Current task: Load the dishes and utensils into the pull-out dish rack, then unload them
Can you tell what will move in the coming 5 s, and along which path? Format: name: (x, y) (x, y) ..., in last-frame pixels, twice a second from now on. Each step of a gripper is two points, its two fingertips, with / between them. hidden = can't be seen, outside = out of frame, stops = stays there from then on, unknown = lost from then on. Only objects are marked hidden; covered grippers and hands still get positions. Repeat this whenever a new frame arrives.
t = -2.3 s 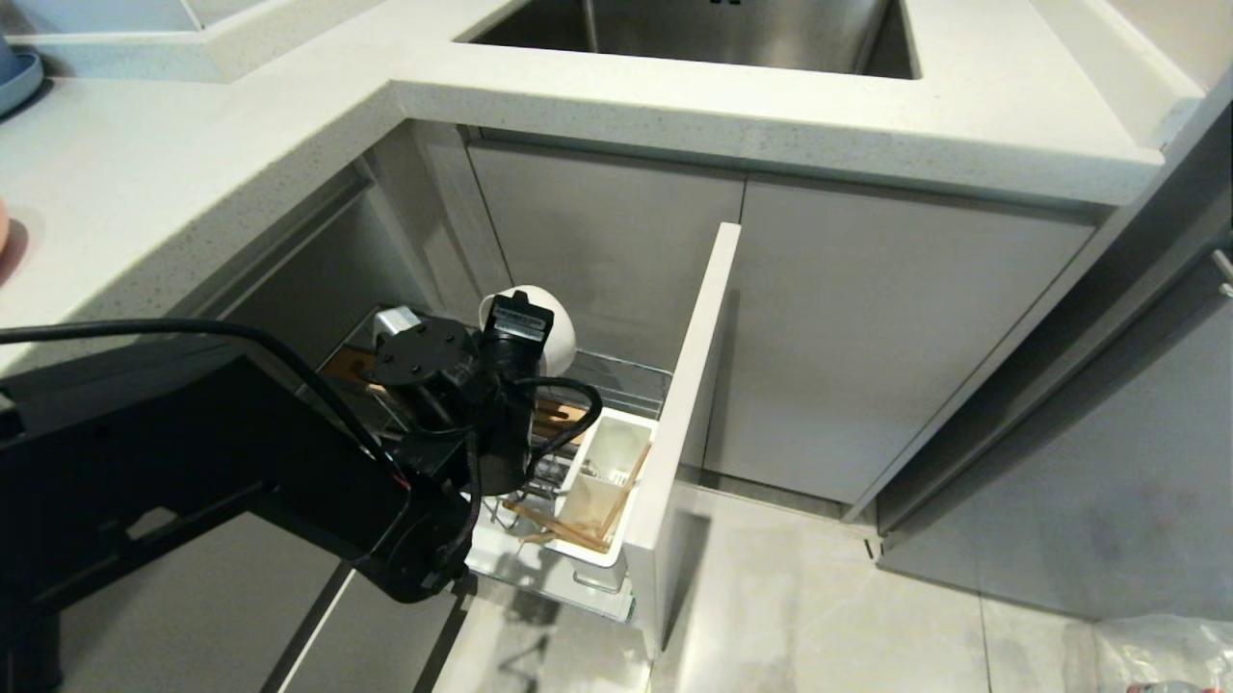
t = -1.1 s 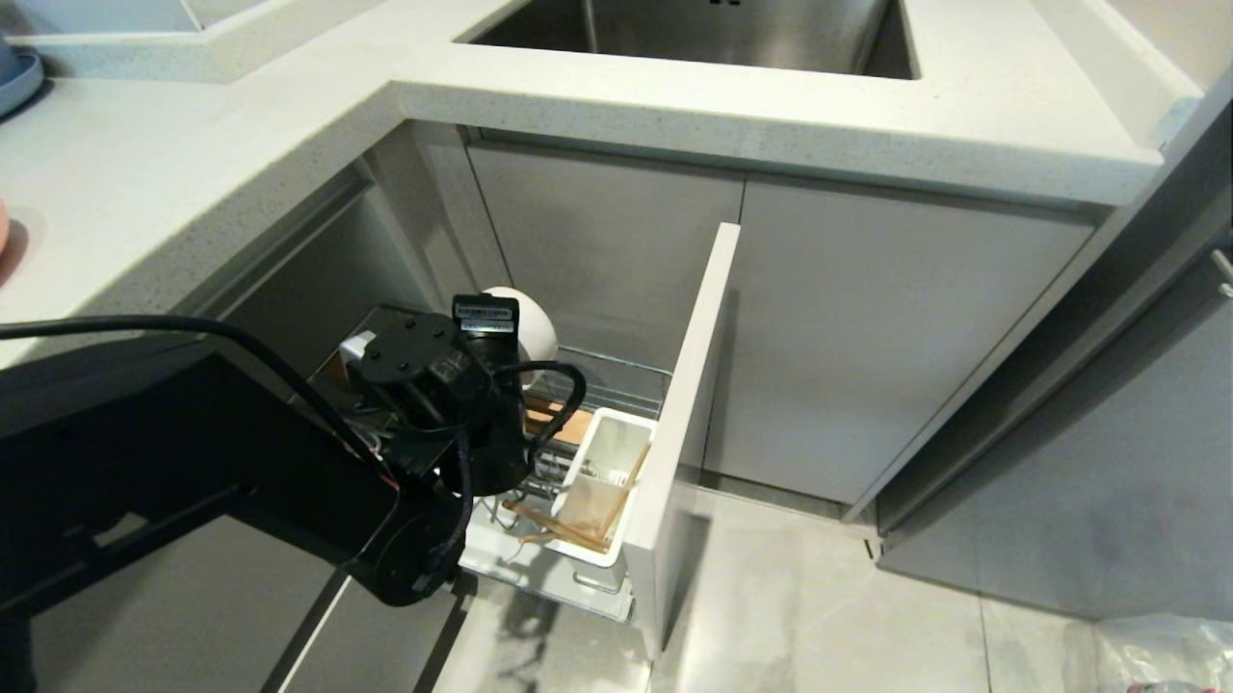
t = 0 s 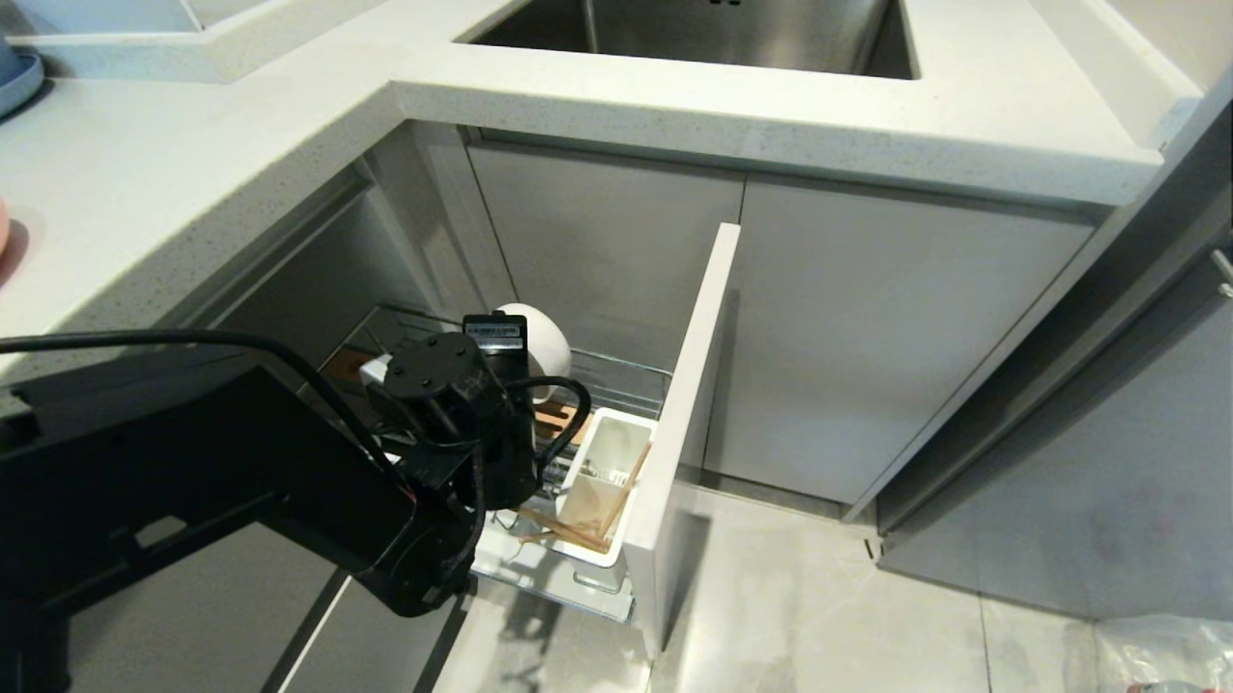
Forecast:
white bowl: (524, 350) (526, 351) (495, 308) (500, 312) (513, 329) (519, 342) (520, 350) (520, 354) (514, 356) (502, 329) (506, 330)
robot's left gripper: (497, 315)/(497, 314) (500, 314)/(500, 313) (454, 267)/(454, 266) (459, 273)/(459, 271) (475, 295)/(474, 294) (482, 309)/(482, 307) (477, 319)/(476, 318) (478, 329)/(477, 327) (469, 328)/(468, 326) (453, 293)/(453, 292) (455, 289)/(454, 288)

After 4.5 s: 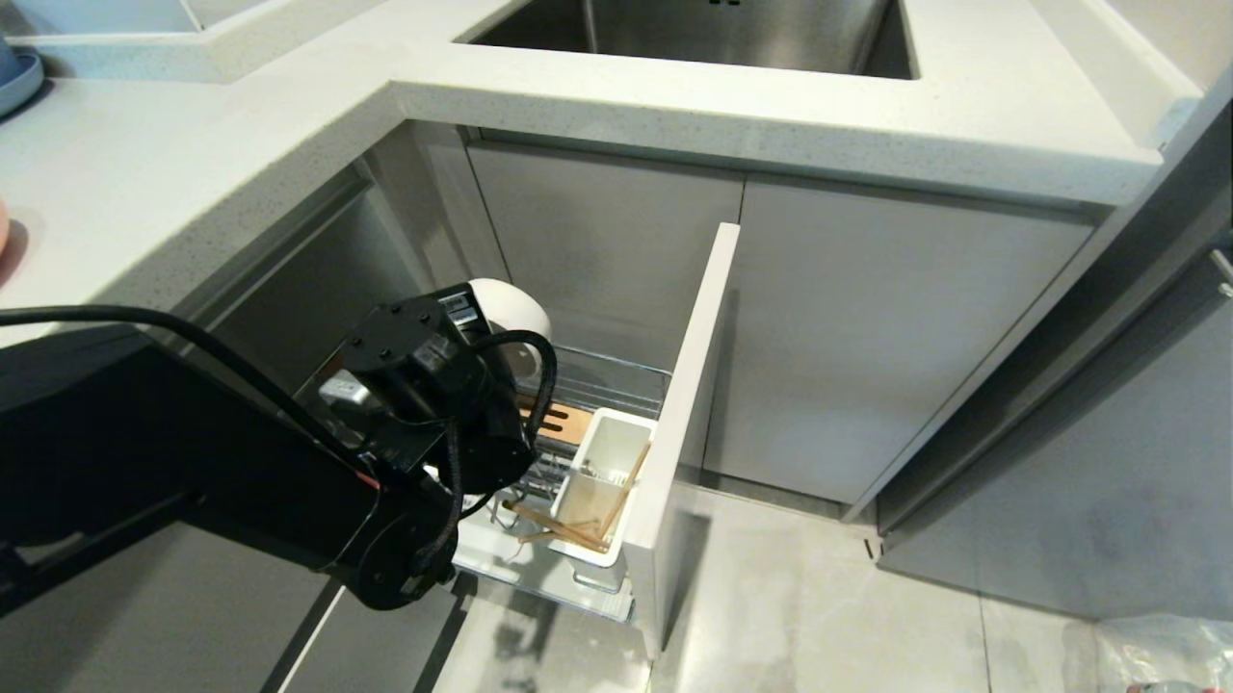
white bowl: (501, 327) (506, 330) (512, 334) (519, 339) (523, 345) (526, 349) (528, 354) (534, 367) (536, 370) (536, 364) (537, 359)
robot's left gripper: (454, 293)/(453, 292) (455, 290)/(455, 289) (469, 300)/(468, 299) (478, 311)/(478, 310) (485, 318)/(484, 317) (488, 322)/(487, 321) (493, 331)/(483, 311) (504, 348)/(480, 293) (511, 354)/(486, 282) (510, 350)/(487, 269) (494, 335)/(473, 244)

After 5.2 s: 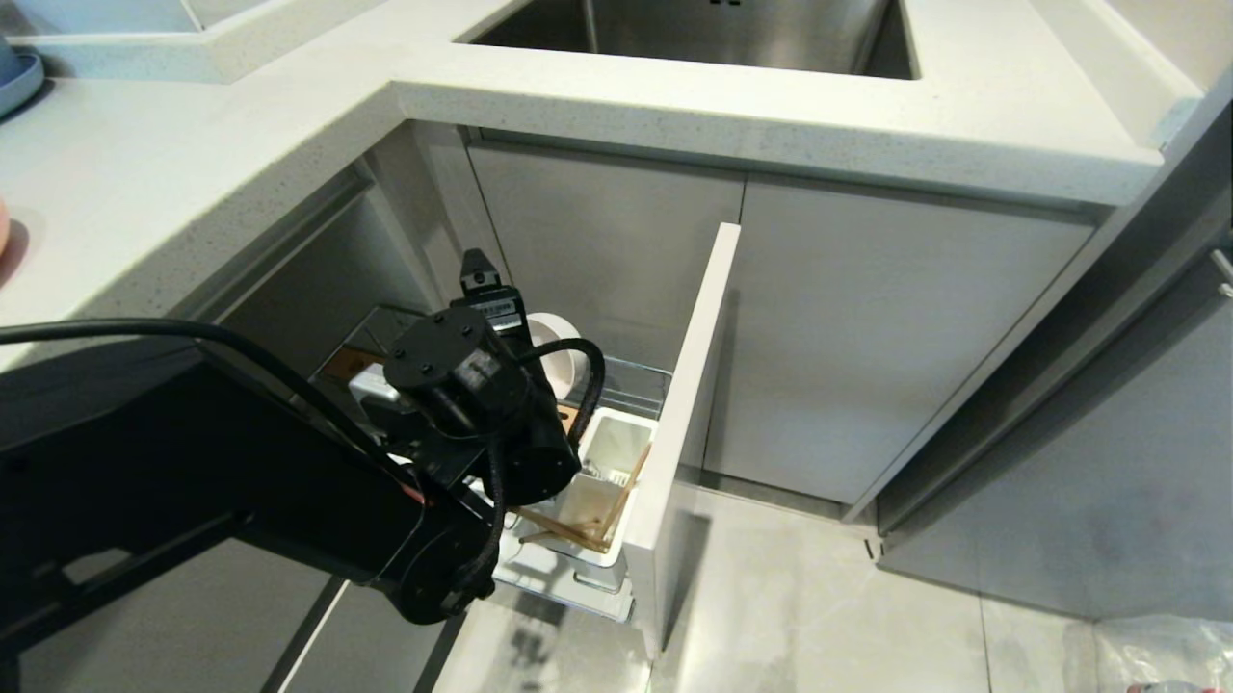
robot's left gripper: (496, 339)/(474, 249) (490, 329)/(477, 246) (490, 259)/(491, 255) (499, 197)/(500, 196) (522, 120)/(523, 119) (434, 74)/(436, 74) (136, 25)/(138, 26) outside outside outside outside

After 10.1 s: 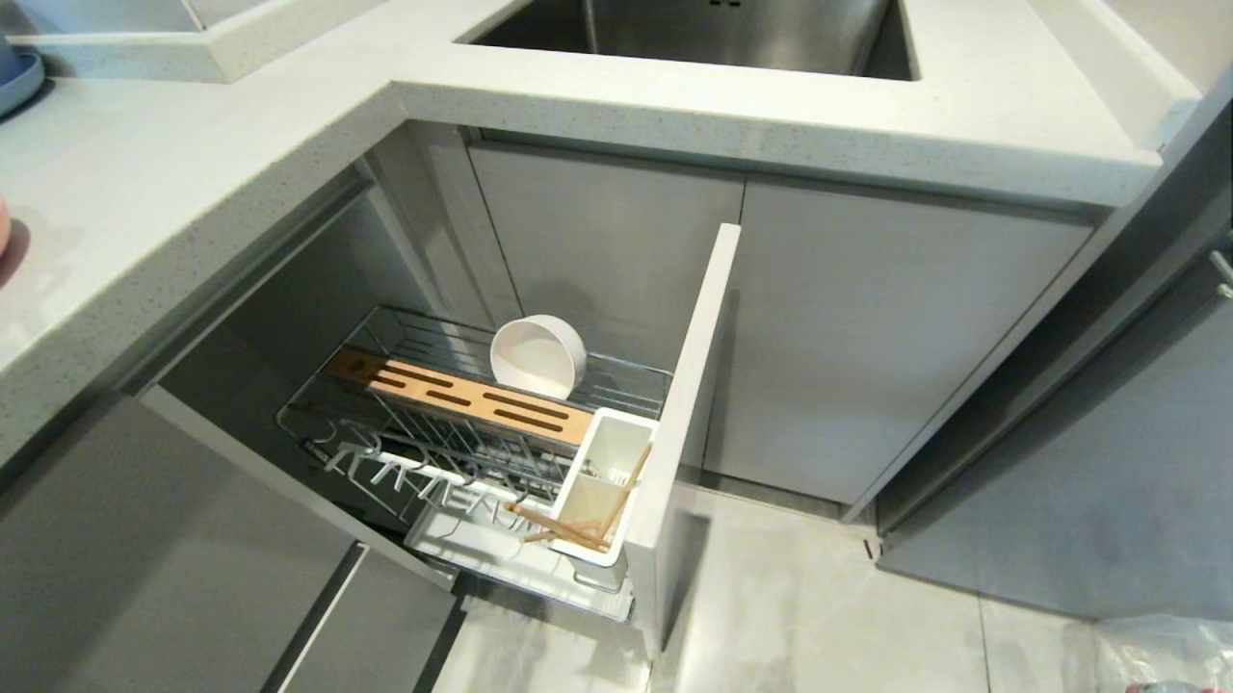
wooden chopstick: hidden hidden hidden hidden hidden (310, 302) (407, 271) (486, 263) (542, 367) (557, 398) (483, 395)
robot's left gripper: outside outside outside outside (178, 98)/(181, 98) (343, 233)/(345, 234) (443, 189)/(445, 189) (488, 189)/(491, 189) (549, 303)/(551, 303) (569, 340)/(570, 340) (506, 315)/(508, 315)

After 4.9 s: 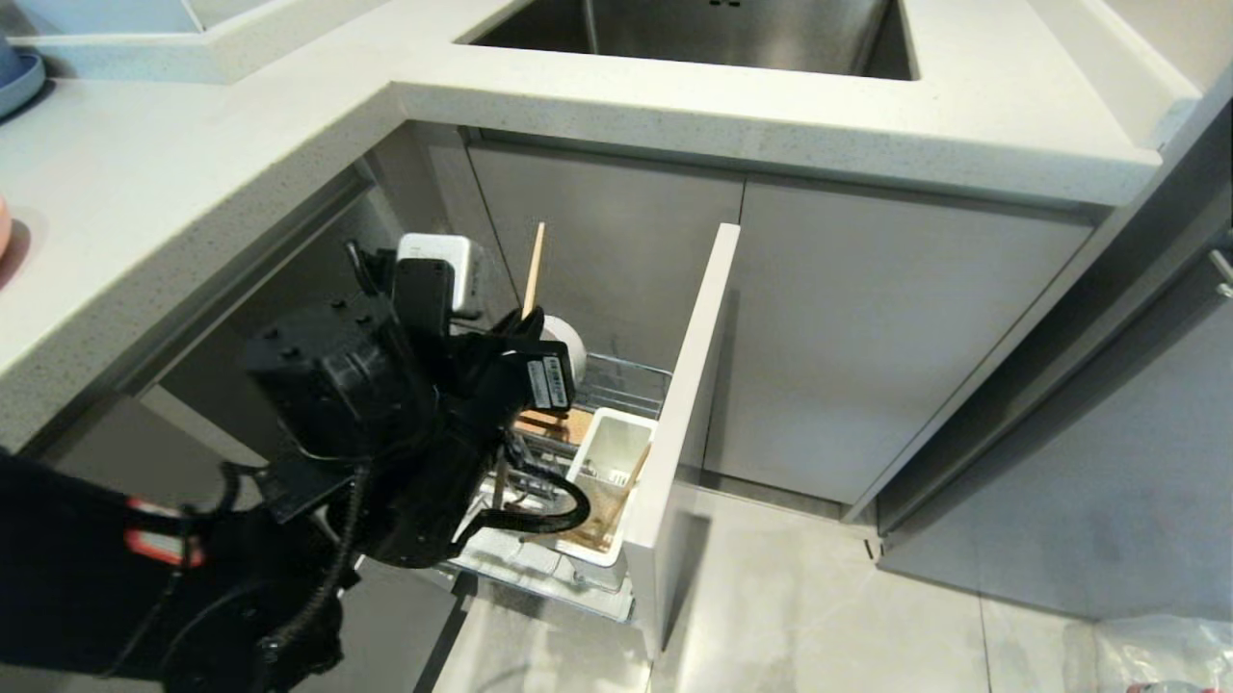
wooden chopstick: (514, 375) (395, 448) (361, 508) (333, 567) (363, 583) (444, 561) (525, 539) (557, 533) (566, 539) (564, 546) (550, 537)
robot's left gripper: (530, 309)/(532, 310) (441, 375)/(443, 375) (402, 412)/(405, 412) (434, 501)/(436, 501) (504, 545)/(506, 545) (542, 542)/(545, 541) (569, 529)/(571, 529) (585, 533)/(587, 532) (591, 535)/(592, 535) (570, 540)/(612, 527) (540, 528)/(620, 501)

